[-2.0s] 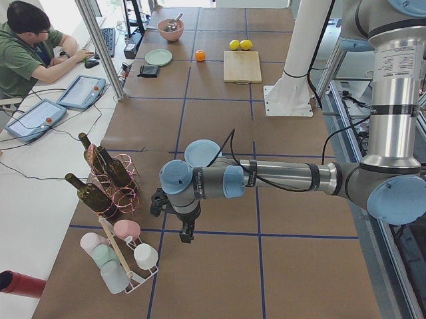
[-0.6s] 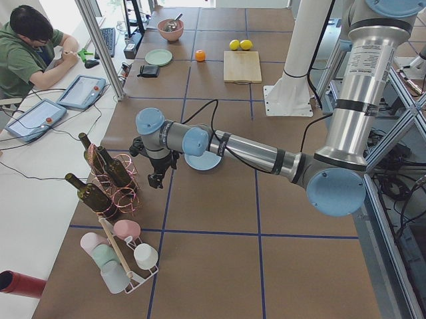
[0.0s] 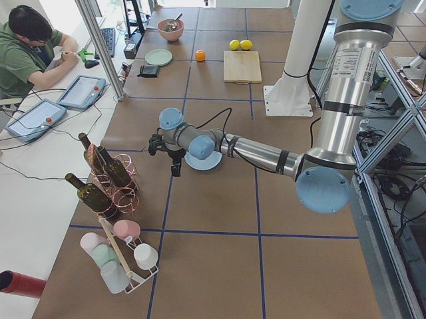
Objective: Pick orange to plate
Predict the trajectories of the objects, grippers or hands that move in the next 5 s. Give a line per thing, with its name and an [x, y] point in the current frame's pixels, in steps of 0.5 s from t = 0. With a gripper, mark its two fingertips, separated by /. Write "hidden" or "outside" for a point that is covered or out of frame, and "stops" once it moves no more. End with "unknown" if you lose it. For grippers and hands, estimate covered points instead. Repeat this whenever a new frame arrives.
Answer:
light blue plate: [203, 154] [203, 154] [203, 154] [203, 154] [203, 154] [203, 154] [202, 152] [191, 141] [183, 116] [187, 97] [198, 91]
robot's left gripper: [179, 175]/[182, 158] [194, 174]/[194, 158] [197, 173]/[196, 157] [200, 175]/[200, 161] [202, 175]/[202, 165] [202, 171]/[202, 168] [202, 168]/[203, 168] [194, 161]/[194, 160] [178, 126]/[178, 126] [195, 102]/[195, 102] [205, 101]/[205, 101]

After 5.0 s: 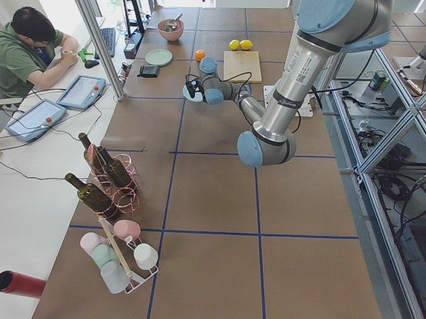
light blue plate: [198, 91] [202, 94] [204, 96] stops
robot's left gripper: [204, 101]/[204, 100] [209, 104]/[209, 104] [209, 107]/[208, 103] [204, 110]/[200, 97] [196, 109]/[195, 96] [185, 107]/[185, 94] [178, 110]/[180, 98] stops
robot's right gripper: [203, 2]/outside [203, 2]/outside [203, 3]/outside [204, 8]/[204, 5] [203, 18]/[203, 14] [201, 33]/[200, 28] [200, 48]/[198, 41] [200, 55]/[198, 48] [202, 58]/[199, 51] [201, 60]/[199, 53] [198, 59]/[196, 53]

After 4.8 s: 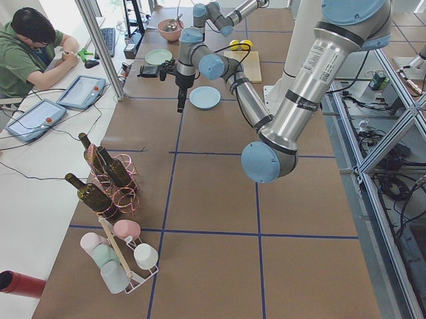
robot's left gripper: [179, 112]/[181, 100] [177, 114]/[181, 103] [169, 128]/[178, 117] [165, 142]/[174, 129] [163, 145]/[173, 133] [162, 147]/[172, 134] [159, 148]/[170, 136] [152, 167]/[165, 151] [156, 214]/[168, 193] [160, 219]/[172, 197] [166, 232]/[176, 208]
robot's right gripper: [200, 60]/[198, 54] [195, 59]/[193, 53] [196, 71]/[195, 66] [203, 89]/[203, 82] [205, 95]/[204, 87] [204, 97]/[203, 89] [199, 92]/[199, 84] [195, 66]/[195, 59] [194, 37]/[193, 30] [194, 19]/[192, 13] [198, 8]/[195, 2]

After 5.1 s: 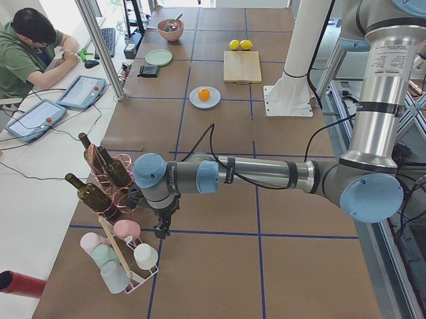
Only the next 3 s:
robot's left gripper: [167, 233]/[177, 209] [169, 236]/[177, 212] [173, 240]/[180, 216] [178, 242]/[184, 217] stops
robot's right gripper: [199, 5]/[197, 0] [208, 3]/outside stops

